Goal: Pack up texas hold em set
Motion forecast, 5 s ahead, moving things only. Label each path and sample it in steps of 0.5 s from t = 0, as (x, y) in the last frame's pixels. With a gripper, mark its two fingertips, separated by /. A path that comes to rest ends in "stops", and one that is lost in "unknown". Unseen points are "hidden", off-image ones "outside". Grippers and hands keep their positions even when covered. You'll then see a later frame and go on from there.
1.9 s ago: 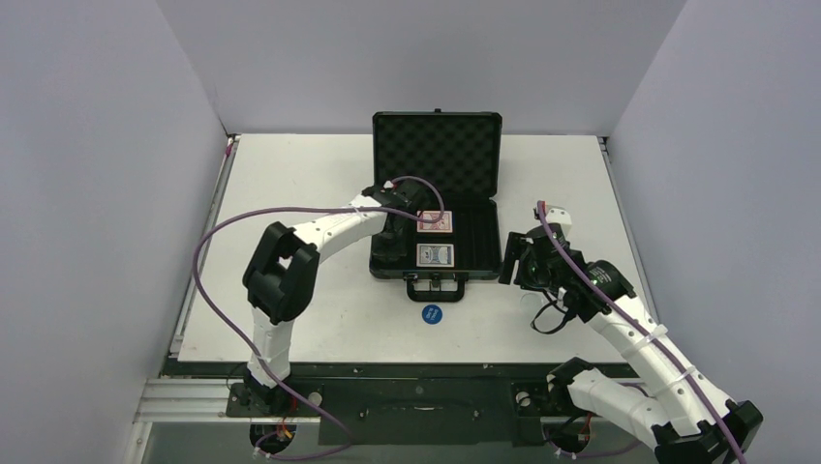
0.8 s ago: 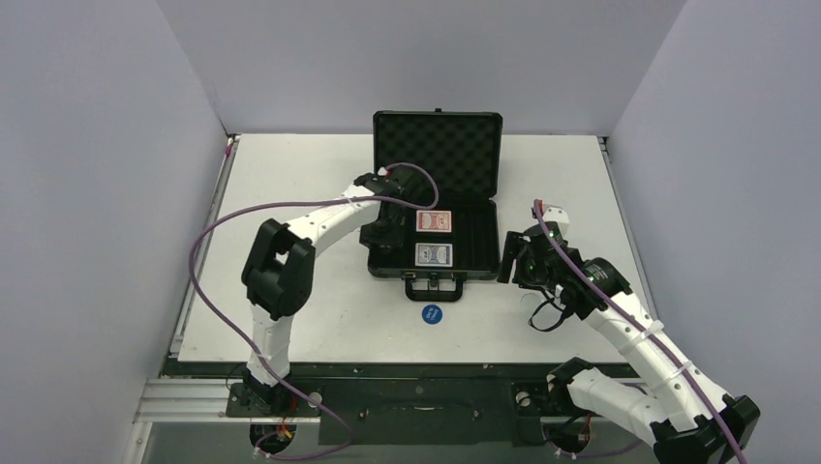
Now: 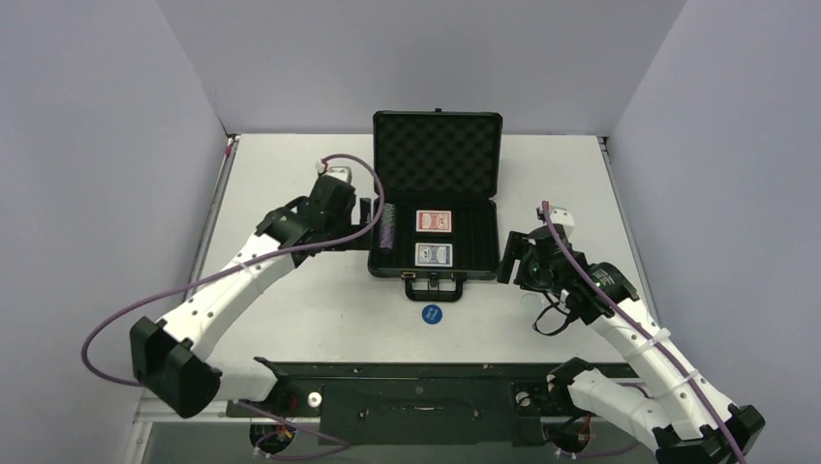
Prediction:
clear round dealer button: (534, 302) (534, 302) (534, 302) (534, 302) (534, 302) (534, 302) (533, 302) (531, 302) (530, 296) (529, 280) (529, 264)
left gripper: (336, 205)/(366, 201) (288, 237)/(320, 236) (273, 250)/(306, 247) (277, 251)/(308, 248) (277, 250)/(308, 247) (271, 247)/(302, 244) (264, 243)/(295, 241) stops
right gripper: (502, 282)/(526, 288) (507, 290)/(530, 297) (505, 287)/(530, 297) (516, 285)/(549, 306) (519, 286)/(557, 311) (516, 289)/(553, 312) (515, 291)/(550, 312) (515, 292)/(546, 311) (515, 287)/(542, 305) (516, 271)/(542, 288) (517, 255)/(541, 272)

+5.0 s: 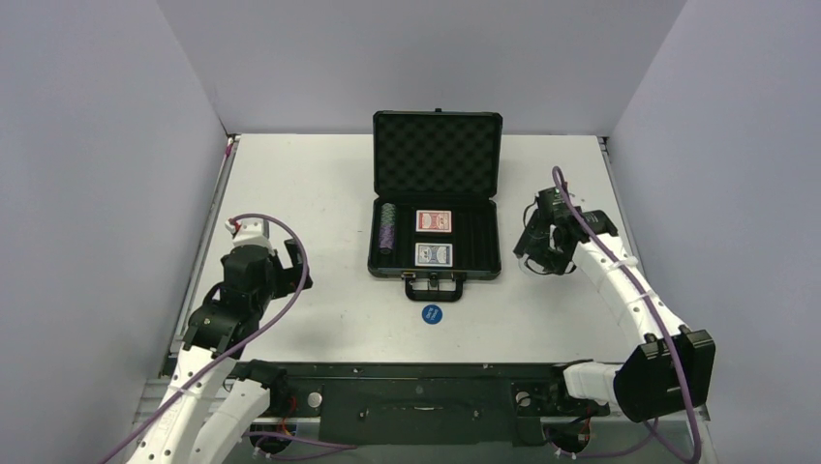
clear round dealer button: (529, 263) (497, 243) (466, 224) (443, 213) (434, 216) stops
right gripper: (517, 254)/(541, 270) (486, 235)/(510, 248) (455, 216)/(478, 226) (432, 206)/(455, 213) (422, 208)/(448, 214) (419, 210)/(446, 217) (419, 211)/(445, 219) (415, 209)/(451, 217) (417, 196)/(451, 205) (445, 217)/(473, 223) (463, 245)/(490, 251)

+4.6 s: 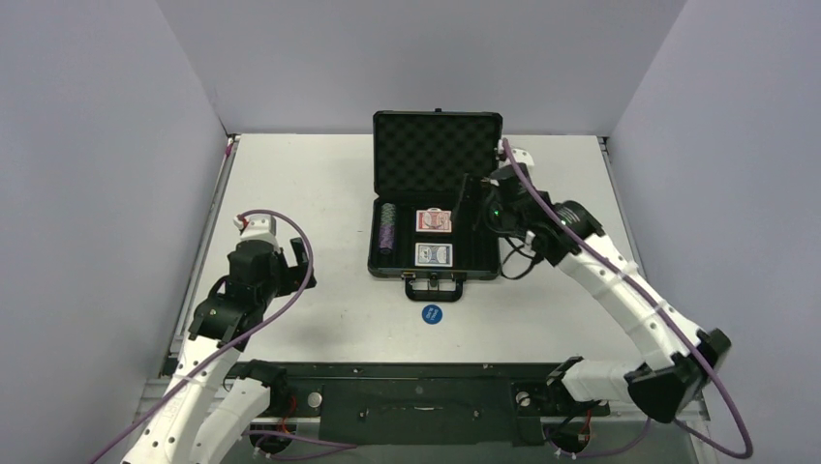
left gripper: (264, 241)/(296, 238) (268, 244)/(300, 242) (271, 247)/(303, 245) stops
right gripper: (455, 227)/(482, 232) (466, 252)/(492, 259) (476, 276)/(502, 285) (470, 297)/(498, 305) (439, 302)/(469, 304) (408, 307)/(440, 303) (408, 312)/(446, 306) (414, 315)/(450, 311) (415, 316)/(446, 313) stops

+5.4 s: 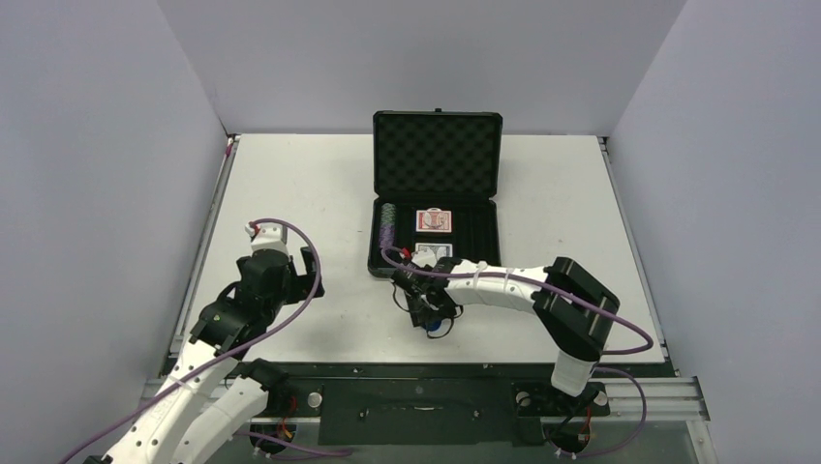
blue round blind button: (432, 322) (414, 303) (419, 270) (428, 255) (433, 247) (434, 247) (435, 250) (435, 251) (434, 249) (429, 248) (425, 250)
right gripper: (419, 324)/(445, 318) (402, 305)/(427, 300) (409, 271)/(432, 267) (417, 254)/(441, 251) (420, 246)/(445, 244) (421, 246)/(447, 244) (422, 248)/(448, 247) (422, 249)/(448, 247) (421, 247)/(448, 245) (417, 245)/(451, 244) (424, 246)/(465, 247)

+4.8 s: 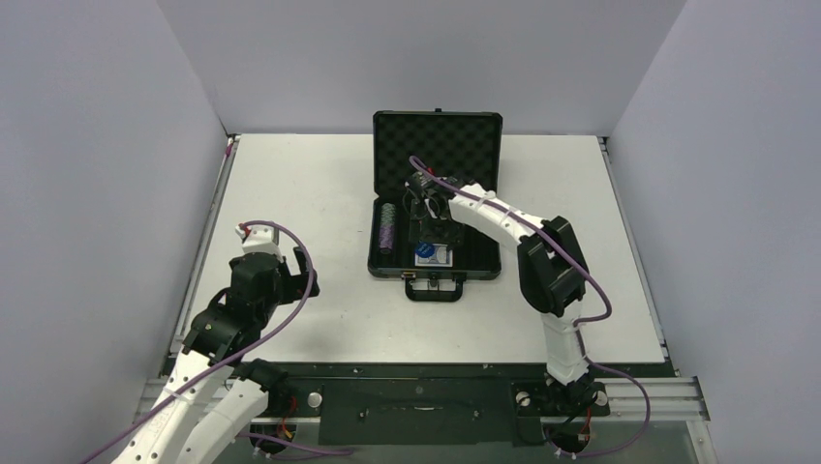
left gripper: (267, 251)/(299, 249) (271, 249)/(303, 246) (275, 247)/(307, 244) (285, 245)/(317, 244) (290, 247)/(322, 246) (296, 249)/(327, 248) (302, 247)/(333, 247) (308, 245)/(339, 245) (310, 244)/(341, 243) (306, 244)/(336, 242) (303, 244)/(332, 242)
right gripper: (413, 245)/(457, 245) (449, 248)/(484, 251) (486, 252)/(511, 258) (497, 208)/(524, 220) (490, 140)/(504, 162) (515, 99)/(519, 116) (508, 106)/(510, 122) (496, 119)/(499, 135) (486, 126)/(490, 140) (475, 126)/(483, 137) (458, 125)/(473, 136)

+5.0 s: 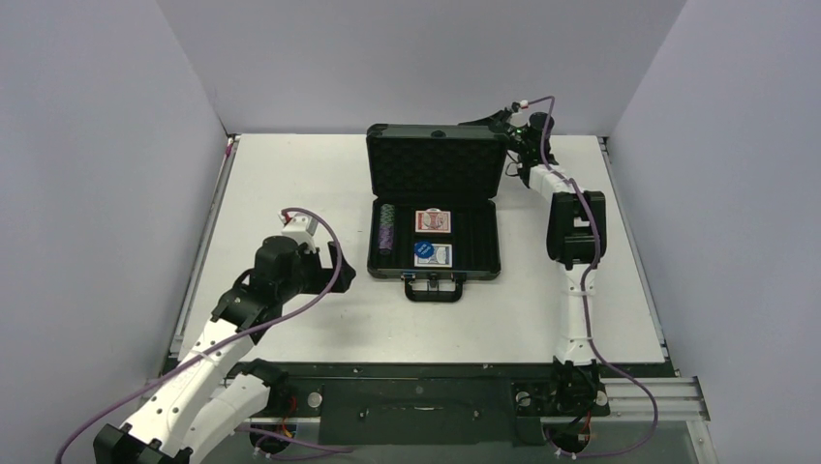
black poker case: (435, 205) (436, 213) (436, 233) stops
left gripper: (303, 244)/(332, 242) (306, 249)/(328, 243) (300, 259)/(317, 251) (306, 261)/(322, 255) (315, 263)/(327, 255) (333, 263)/(338, 254) (363, 265)/(367, 256) (388, 266)/(391, 258) (389, 269)/(391, 261) (403, 275)/(407, 271) (408, 278)/(413, 275)
right gripper: (458, 124)/(473, 136) (459, 135)/(469, 143) (460, 150)/(466, 154) (476, 177)/(487, 189) (476, 207)/(492, 213) (470, 228)/(485, 235) (462, 239)/(474, 244) (455, 243)/(464, 248) stops

